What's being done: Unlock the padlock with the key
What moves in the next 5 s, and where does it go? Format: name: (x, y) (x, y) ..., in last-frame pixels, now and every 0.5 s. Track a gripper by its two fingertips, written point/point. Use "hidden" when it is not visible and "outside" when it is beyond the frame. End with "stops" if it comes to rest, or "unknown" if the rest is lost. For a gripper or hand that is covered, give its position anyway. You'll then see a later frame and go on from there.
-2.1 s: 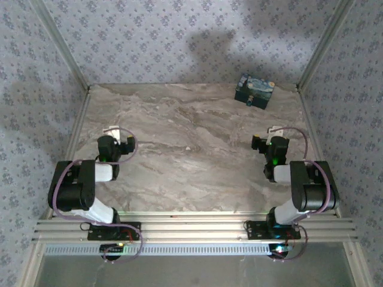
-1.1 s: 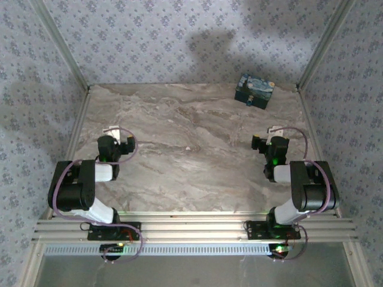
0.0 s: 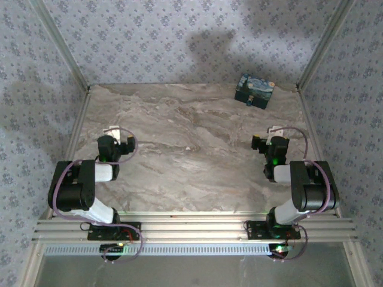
Starry Night tin box: (254, 91) (254, 91) (254, 91) (254, 91) (247, 101) (223, 121) (205, 132) (205, 132) (204, 128) (202, 124) (199, 127)
small blue padlock: (249, 103) (249, 103) (249, 103) (249, 103) (243, 112) (218, 132) (194, 143) (194, 143) (198, 141) (202, 139) (200, 142)
robot's left gripper: (110, 138)/(129, 136) (109, 128)/(127, 123) (138, 133)/(150, 128) (150, 137)/(161, 132) (152, 142)/(163, 138) (150, 144)/(161, 140) (149, 139)/(161, 135) (169, 120)/(179, 117) (185, 122)/(194, 119) (182, 128)/(191, 125) (181, 126)/(191, 123)
robot's right gripper: (258, 135)/(279, 138) (259, 107)/(280, 111) (241, 84)/(258, 90) (237, 84)/(250, 90) (232, 96)/(246, 99) (196, 123)/(211, 121) (201, 125)/(219, 125) (221, 139)/(233, 144) (215, 124)/(225, 129) (211, 110)/(221, 115) (208, 121)/(218, 126)

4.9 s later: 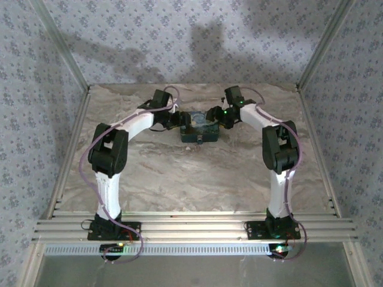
robot's left gripper: (181, 125)/(190, 122) (164, 119)/(176, 116) (128, 103)/(137, 97) (120, 108)/(126, 102) (121, 109)/(127, 104) (135, 115)/(142, 109) (134, 114)/(140, 108) (127, 113)/(133, 107) (123, 110)/(128, 105) (119, 112)/(125, 107) (126, 111)/(130, 105)
robot's right gripper: (208, 119)/(218, 124) (213, 118)/(226, 125) (220, 123)/(234, 130) (221, 125)/(234, 132) (220, 127)/(234, 134) (222, 127)/(236, 134) (225, 131)/(239, 137) (225, 131)/(239, 138) (225, 131)/(238, 138) (220, 131)/(234, 137) (201, 127)/(215, 131)

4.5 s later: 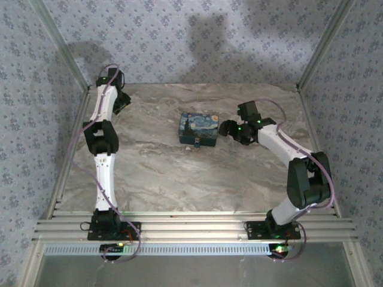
robot's left gripper: (119, 112)/(125, 107) (125, 111)/(130, 105) (125, 111)/(127, 105) (126, 114)/(126, 111) (127, 114)/(127, 113) (128, 127)/(128, 126) (129, 109)/(129, 108) (128, 122)/(132, 117) (128, 124)/(132, 120) (129, 124)/(131, 122) (135, 130)/(136, 130)
robot's right gripper: (222, 132)/(236, 138) (201, 127)/(216, 130) (203, 134)/(218, 138) (208, 136)/(223, 140) (208, 136)/(223, 139) (207, 140)/(223, 144) (208, 140)/(223, 143) (207, 140)/(223, 143) (206, 141)/(222, 144) (205, 142)/(221, 145) (207, 146)/(223, 148)

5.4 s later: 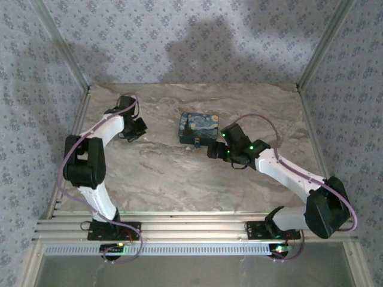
robot's left gripper: (142, 135)/(142, 134) (159, 131)/(160, 131) (171, 128)/(171, 128) (177, 130)/(177, 130) (177, 127)/(177, 127) (177, 126)/(177, 126) (176, 126)/(176, 126) (176, 126)/(176, 125) (176, 126)/(176, 125) (176, 126)/(176, 126) (177, 129)/(177, 128)
robot's right gripper: (211, 151)/(227, 155) (216, 150)/(230, 155) (211, 145)/(220, 149) (198, 144)/(203, 143) (182, 138)/(188, 135) (175, 136)/(178, 134) (179, 137)/(179, 137) (179, 142)/(188, 134) (173, 141)/(181, 131) (176, 134)/(177, 132) (180, 136)/(180, 136)

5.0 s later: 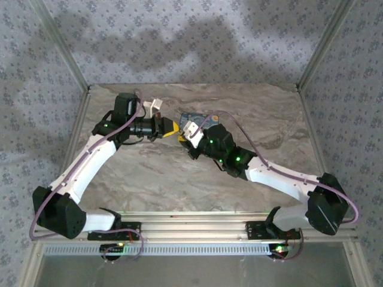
small silver key: (181, 132) (186, 149) (191, 154) (191, 154) (193, 151) (193, 147) (185, 130) (186, 127) stops
robot's left gripper: (177, 129)/(178, 128) (168, 128)/(173, 130) (185, 144)/(188, 151) (189, 148)/(191, 153) (192, 151)/(192, 151) (191, 146)/(191, 146) (180, 129)/(180, 129) (183, 126)/(183, 126) stops
robot's right gripper: (180, 136)/(180, 136) (188, 147)/(188, 147) (191, 155)/(191, 155) (191, 156)/(191, 156) (191, 156)/(191, 156) (192, 154)/(197, 147) (204, 130)/(211, 129) (189, 127)/(194, 127) (188, 124)/(189, 124) stops

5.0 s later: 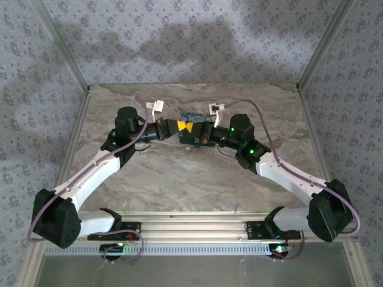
small silver key: (186, 127) (189, 127) (190, 138) (191, 143) (191, 143) (191, 141) (197, 141) (202, 142) stops
robot's left gripper: (184, 126)/(185, 126) (175, 128)/(179, 127) (182, 137)/(186, 146) (189, 145)/(190, 148) (190, 146)/(190, 146) (189, 144)/(189, 145) (185, 140)/(190, 151) (194, 140)/(200, 152) (199, 138)/(204, 149) (203, 139)/(206, 148) (203, 142)/(204, 145)
robot's right gripper: (187, 125)/(187, 125) (191, 127)/(191, 127) (194, 140)/(194, 140) (194, 143)/(194, 143) (194, 143)/(194, 143) (193, 141)/(193, 141) (202, 139)/(202, 139) (206, 143)/(206, 143) stops

